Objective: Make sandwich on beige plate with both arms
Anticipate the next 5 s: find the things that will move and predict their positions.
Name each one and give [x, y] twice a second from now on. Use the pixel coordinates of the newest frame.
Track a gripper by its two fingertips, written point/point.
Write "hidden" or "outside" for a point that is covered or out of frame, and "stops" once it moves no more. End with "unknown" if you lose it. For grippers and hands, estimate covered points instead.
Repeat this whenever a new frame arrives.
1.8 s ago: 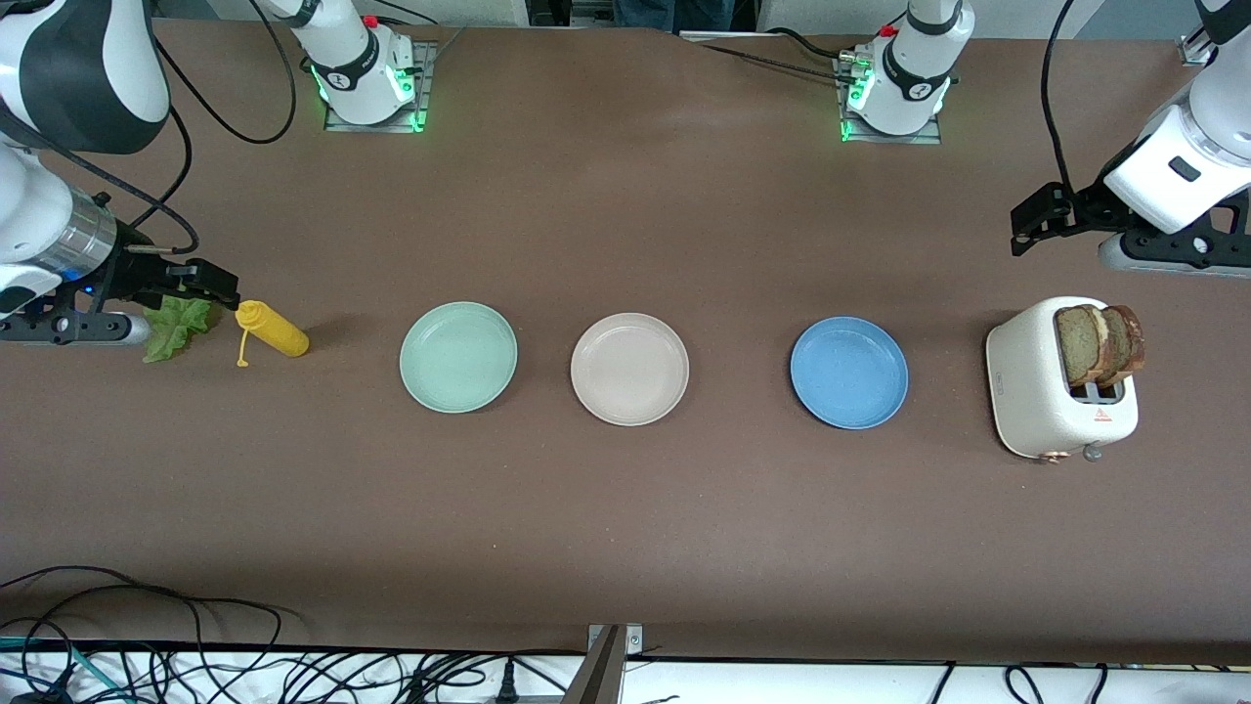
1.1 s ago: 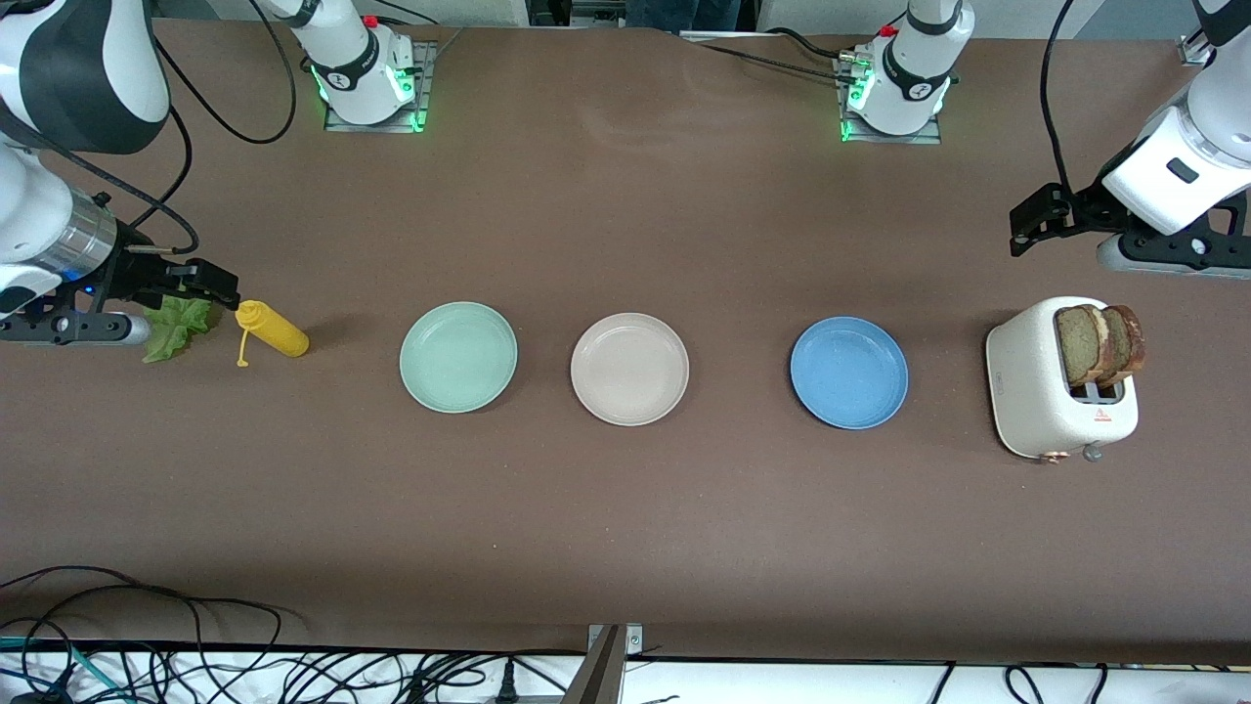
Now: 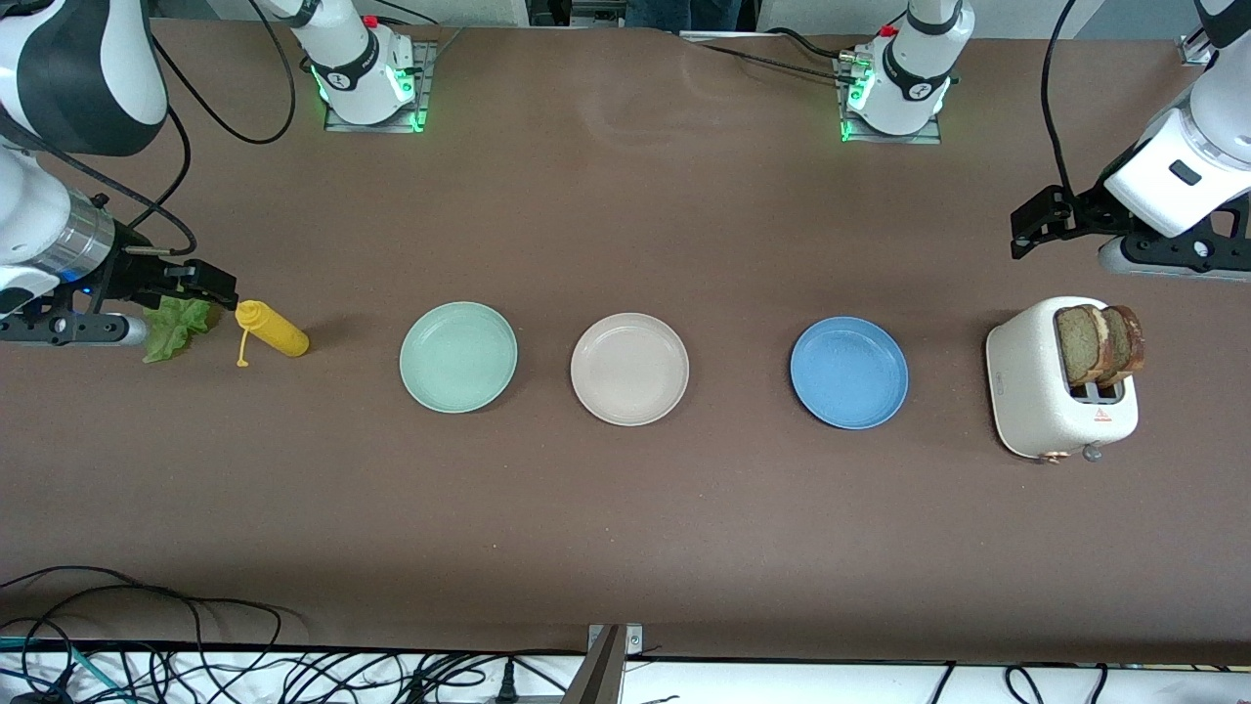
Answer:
robot's left gripper: [1017, 251]/[1098, 257] [1017, 251]/[1098, 257] [1016, 252]/[1097, 258] [1016, 252]/[1097, 258] [1016, 252]/[1097, 258] [1017, 252]/[1098, 258] [1013, 258]/[1091, 264] [1012, 252]/[1090, 257] [1021, 258]/[1098, 263] [1067, 275]/[1143, 278] [1107, 322]/[1176, 324]

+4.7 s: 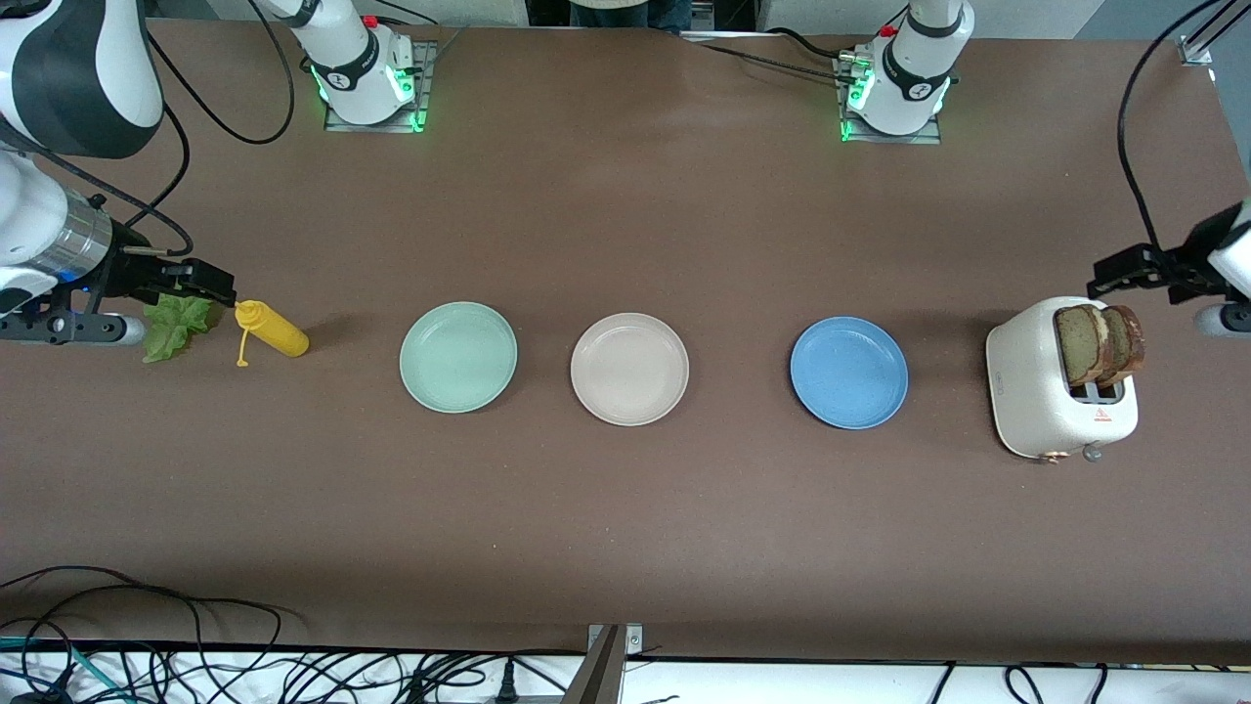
slice of bread: [1077, 348] [1077, 348] [1077, 348] [1077, 348] [1078, 347] [1084, 344] [1093, 333] [1059, 320] [925, 317] [767, 315] [685, 339]
robot's left gripper: [1090, 290]/[1165, 294] [1098, 330]/[1165, 332] [1070, 343]/[1133, 344] [1053, 348]/[1112, 348] [1059, 341]/[1088, 340] [1093, 338]/[1103, 338] [1125, 321]/[1132, 321] [1094, 307]/[1101, 308] [947, 306]/[952, 308] [782, 310]/[786, 312] [705, 348]/[708, 350]

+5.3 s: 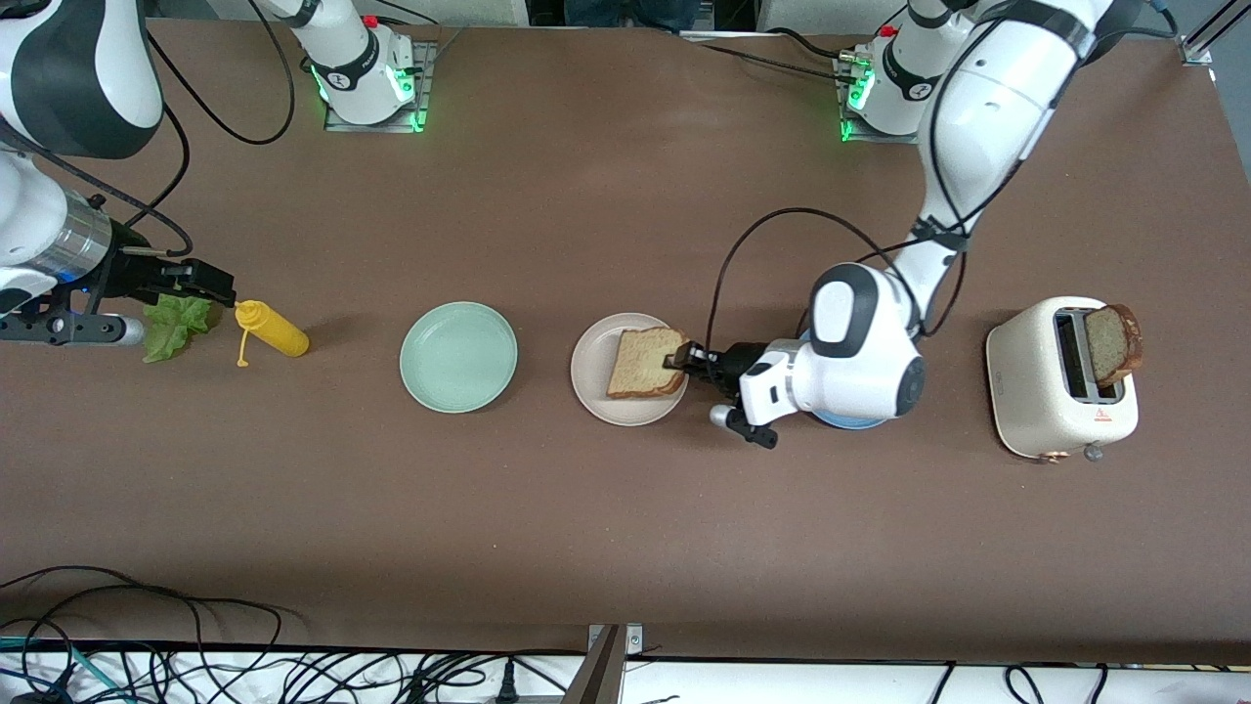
robot's left gripper: [665, 362]/[668, 364] [643, 362]/[647, 364] [639, 359]/[665, 376] [663, 352]/[699, 378] [699, 348]/[744, 372] [787, 360]/[841, 383] [889, 373]/[954, 394] [993, 387]/[1070, 400] [1051, 374]/[1134, 383] [1067, 339]/[1148, 345] [1055, 293]/[1134, 299]
robot's right gripper: [158, 298]/[228, 300] [158, 298]/[228, 300] [158, 298]/[228, 300] [157, 298]/[228, 301] [143, 308]/[210, 315] [113, 335]/[174, 341] [137, 350]/[193, 355] [145, 320]/[196, 325] [152, 313]/[198, 317] [171, 311]/[183, 312] [164, 318]/[167, 318]

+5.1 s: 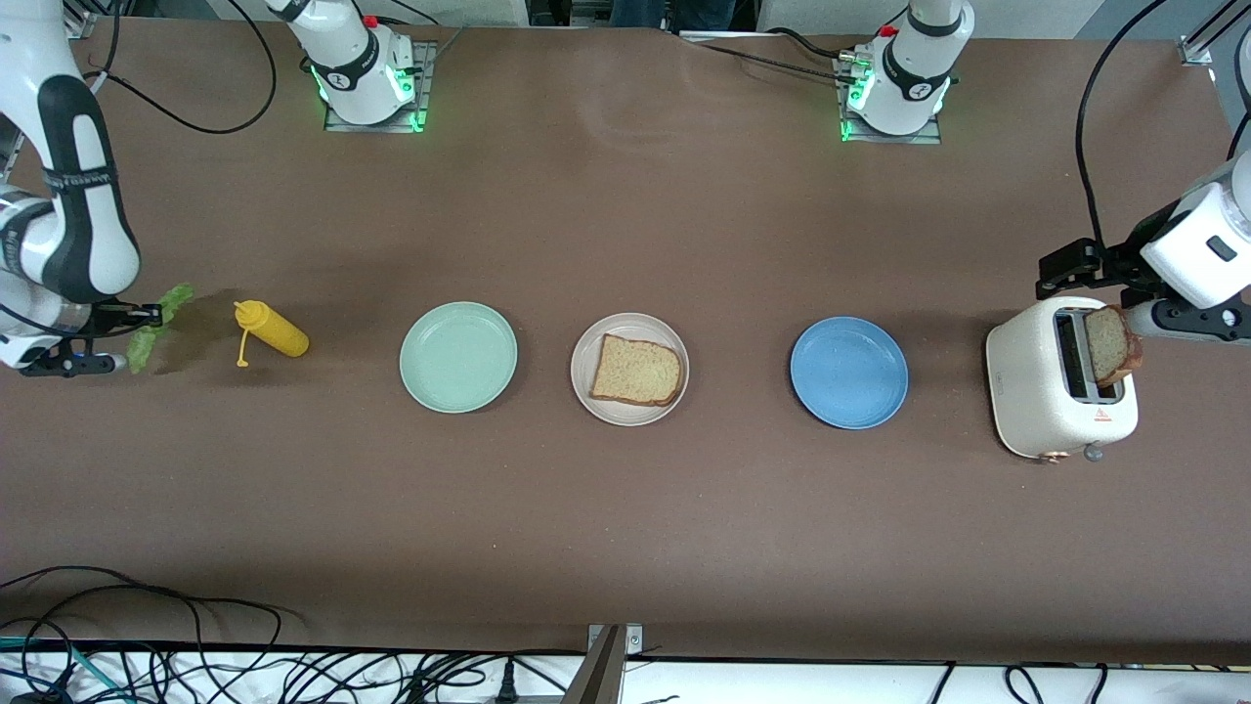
green lettuce leaf: [158, 325] [141, 304] [256, 276] [438, 276] [571, 317] [626, 333] [627, 339] [628, 350] [629, 361] stops
robot's right gripper: [154, 319]/[157, 319] [123, 296]/[127, 296] [262, 272]/[265, 272] [436, 280]/[439, 281] [567, 328]/[568, 329] [613, 341]/[614, 343] [612, 345]/[613, 347] [620, 353]/[621, 355] [612, 360]/[619, 374] [600, 354]/[623, 392] [552, 345]/[586, 377]

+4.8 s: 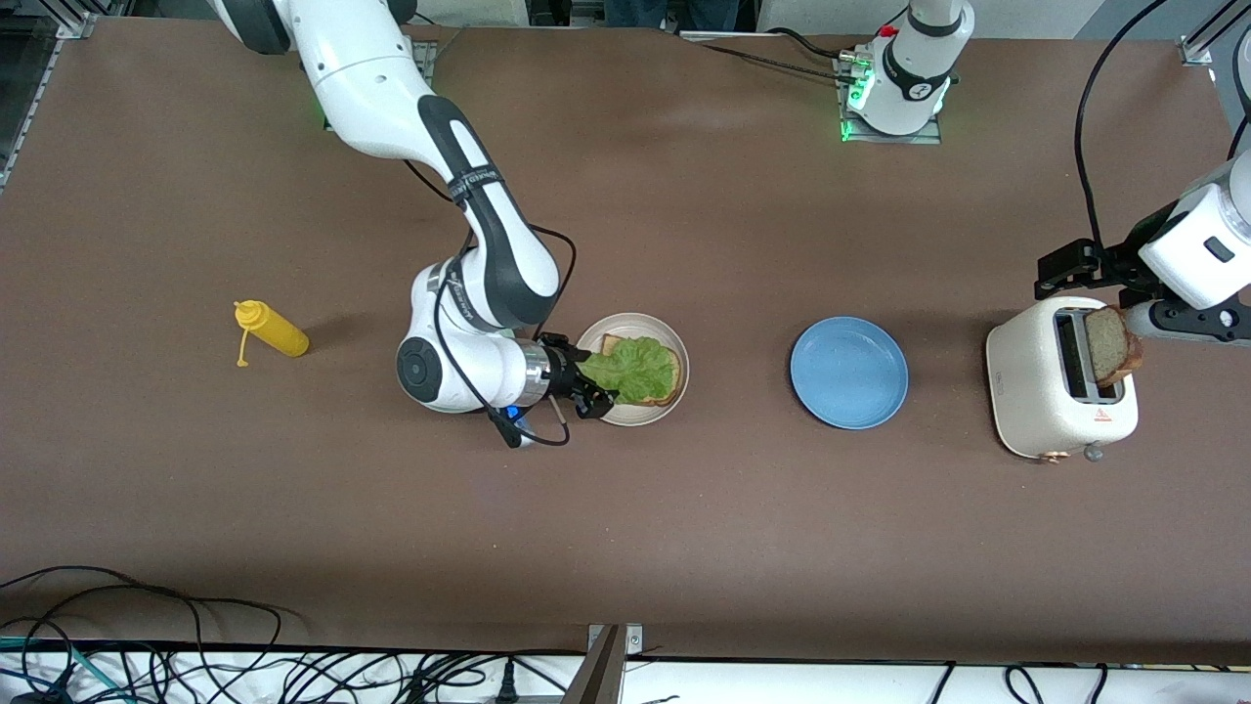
yellow mustard bottle: [272, 329] [272, 329] [272, 329] [272, 329] [272, 329] [272, 329] [272, 329] [272, 329] [272, 331] [280, 349] [320, 373]
robot's right gripper: [587, 355]/[613, 391] [479, 327]/[524, 353] [321, 330]/[383, 336] [212, 339]/[271, 324] [167, 349]/[209, 314] [173, 357]/[195, 310] [221, 364]/[232, 313] [252, 365]/[255, 313] [290, 356]/[289, 314] [299, 356]/[299, 337] [330, 389]/[329, 375]

